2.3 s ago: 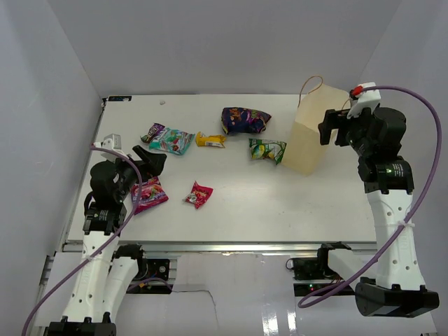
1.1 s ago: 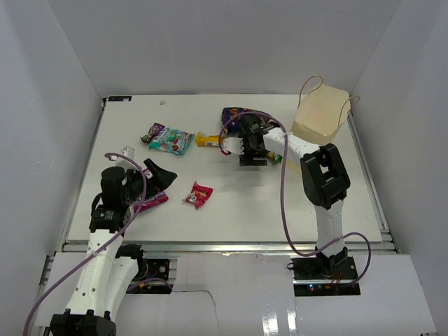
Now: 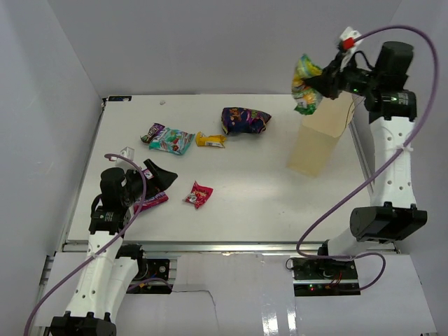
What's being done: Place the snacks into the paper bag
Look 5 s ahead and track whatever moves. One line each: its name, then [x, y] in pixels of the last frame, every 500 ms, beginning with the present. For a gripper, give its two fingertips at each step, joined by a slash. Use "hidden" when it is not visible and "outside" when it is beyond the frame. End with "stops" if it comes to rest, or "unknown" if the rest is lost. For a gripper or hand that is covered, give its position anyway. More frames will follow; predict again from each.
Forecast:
green and yellow snack bag: [307, 85] [333, 85] hidden hidden hidden hidden hidden hidden hidden hidden hidden
large dark blue snack bag: [245, 120] [245, 120] [245, 120] [245, 120] [245, 120] [245, 120] [246, 127] [256, 104] [321, 66] [329, 84] [322, 107]
robot's right gripper: [304, 80]/[306, 78] [345, 70]/[347, 69] [331, 95]/[346, 89] [279, 105]/[290, 85] [241, 136]/[243, 116] [241, 131]/[243, 112] [243, 130]/[244, 127] [244, 111]/[245, 108] [341, 53]/[344, 51] [331, 78]/[334, 78] [318, 109]/[322, 108]

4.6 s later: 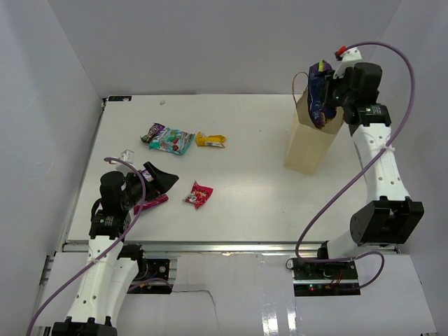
large dark blue snack bag: [322, 97] [323, 112] [319, 120] hidden [313, 124] stops
purple and pink candy bag: [148, 192] [148, 192] [148, 192] [148, 192] [148, 189] [160, 184] [186, 176] [205, 173] [243, 143] [316, 68] [324, 108]
robot's left gripper: [163, 183]/[177, 176] [163, 183]/[177, 175] [163, 182]/[177, 175] [142, 193]/[157, 176] [127, 206]/[144, 192] [149, 187]/[151, 186] [181, 177]/[181, 177] [201, 180]/[201, 180] [197, 175]/[203, 176] [185, 176]/[200, 175] [186, 184]/[206, 184]
robot's right gripper: [320, 91]/[324, 91] [323, 110]/[327, 110] [310, 105]/[331, 100] [266, 137]/[273, 111] [253, 172]/[260, 153] [251, 177]/[257, 158] [230, 181]/[237, 169] [204, 173]/[211, 171] [222, 160]/[223, 159] [321, 62]/[326, 59] [316, 99]/[327, 95]

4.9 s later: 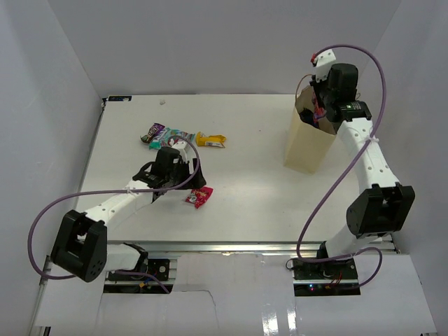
purple and pink candy bag: [323, 105] [326, 119] stops
small red snack packet: [199, 195] [201, 194] [216, 187] [237, 177] [236, 174] [263, 133] [297, 115] [308, 110] stops
yellow candy packet: [211, 140] [211, 140] [211, 140] [211, 140] [211, 140] [211, 140] [211, 140] [211, 140] [212, 145] [225, 160] [248, 164]
robot's left gripper: [186, 182]/[205, 182] [193, 190]/[207, 191] [219, 181]/[220, 181] [238, 173]/[239, 173] [236, 169]/[244, 168] [212, 141]/[230, 139] [196, 136]/[216, 130] [197, 146]/[213, 136] [207, 145]/[209, 143] [224, 158]/[226, 158] [245, 170]/[246, 171]
robot's right gripper: [322, 93]/[327, 91] [312, 99]/[336, 85] [271, 160]/[275, 136] [241, 183]/[251, 175] [237, 180]/[237, 180] [279, 114]/[279, 113] [322, 97]/[327, 95] [315, 111]/[336, 99] [305, 131]/[321, 115] [262, 166]/[266, 143] [239, 160]/[253, 157]

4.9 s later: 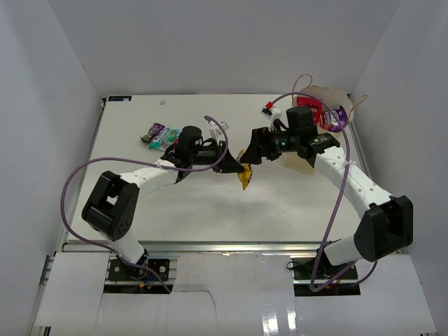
yellow candy packet: [244, 170] [260, 145] [276, 120] [306, 109] [320, 112] [319, 110] [319, 109] [319, 109] [319, 110] [319, 111] [320, 116]
teal candy bag: [171, 141] hidden hidden hidden [173, 142] [180, 148] [214, 158] [235, 164] [278, 127] [332, 89] hidden
robot's left gripper: [242, 169]/[243, 169] [245, 170]/[247, 171] [221, 154]/[233, 160] [162, 157]/[178, 143] [161, 155]/[174, 140] [173, 145]/[174, 144] [206, 155]/[207, 155] [230, 168]/[231, 168] [197, 143]/[213, 140] [145, 131]/[165, 125] [145, 131]/[165, 131]
robot's right gripper: [240, 160]/[254, 155] [243, 162]/[245, 162] [262, 124]/[264, 123] [324, 78]/[327, 77] [305, 105]/[329, 94] [288, 132]/[304, 112] [246, 162]/[255, 152] [240, 158]/[241, 158] [260, 124]/[261, 122] [338, 81]/[342, 80] [314, 111]/[325, 106]

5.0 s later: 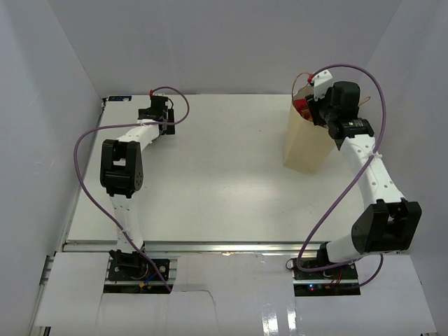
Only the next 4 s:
small brown and purple candy packet: hidden hidden [188, 143] [234, 163] [240, 166] [297, 104] hidden hidden hidden
robot's left gripper: [145, 131]/[165, 131] [147, 138]/[154, 137] [189, 144]/[190, 143] [238, 170]/[238, 170] [243, 172]/[245, 169] [227, 156]/[238, 158] [191, 159]/[212, 157] [180, 153]/[202, 151] [176, 152]/[197, 151]
robot's right gripper: [314, 111]/[325, 106] [308, 109]/[333, 93] [280, 136]/[292, 116] [238, 167]/[249, 161] [240, 162]/[242, 161] [283, 103]/[286, 100] [324, 105]/[333, 102] [320, 95]/[348, 87] [318, 119]/[346, 111]

